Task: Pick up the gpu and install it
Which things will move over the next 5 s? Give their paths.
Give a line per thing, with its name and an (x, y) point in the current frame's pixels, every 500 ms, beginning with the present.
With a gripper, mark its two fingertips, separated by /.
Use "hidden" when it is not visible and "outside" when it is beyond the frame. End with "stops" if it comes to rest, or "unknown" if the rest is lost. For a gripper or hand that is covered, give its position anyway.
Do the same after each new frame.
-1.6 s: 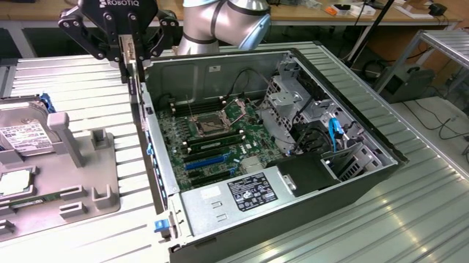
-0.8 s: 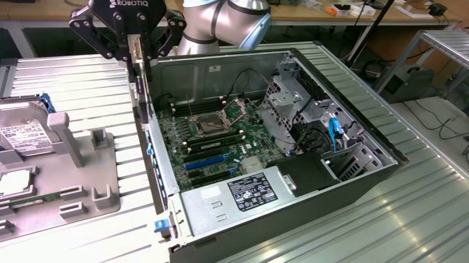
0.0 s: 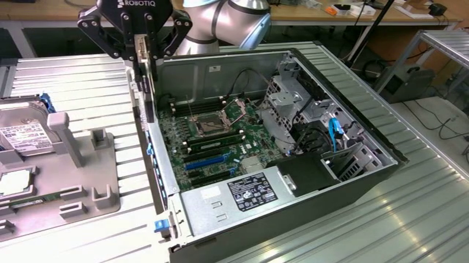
graphics card: (147, 81) (152, 81) (157, 80) (162, 80) (166, 80) (169, 79) (173, 79) (177, 78) (180, 78) (185, 78) (189, 78)
gripper: (152, 76)/(140, 77) (157, 76)/(145, 76) (161, 75)/(149, 76) (166, 75)/(155, 76) (170, 74)/(159, 75) (174, 74)/(163, 75) (177, 74)/(166, 75) (181, 73)/(170, 74) (185, 73)/(174, 74) (189, 73)/(178, 73) (192, 72)/(182, 73)

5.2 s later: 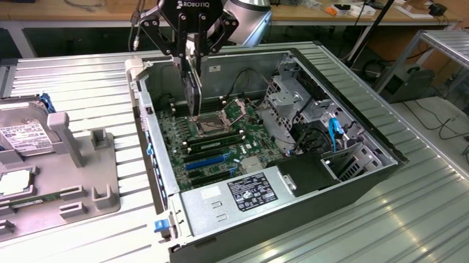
graphics card: (191, 77) (195, 77) (200, 76) (203, 76) (206, 76) (210, 75) (213, 75) (218, 75) stops
gripper: (194, 72)/(183, 73) (199, 72)/(188, 72) (202, 71)/(192, 72) (205, 71)/(195, 72) (208, 71)/(198, 72) (212, 71)/(202, 71) (216, 70)/(206, 71) (220, 70)/(211, 70) stops

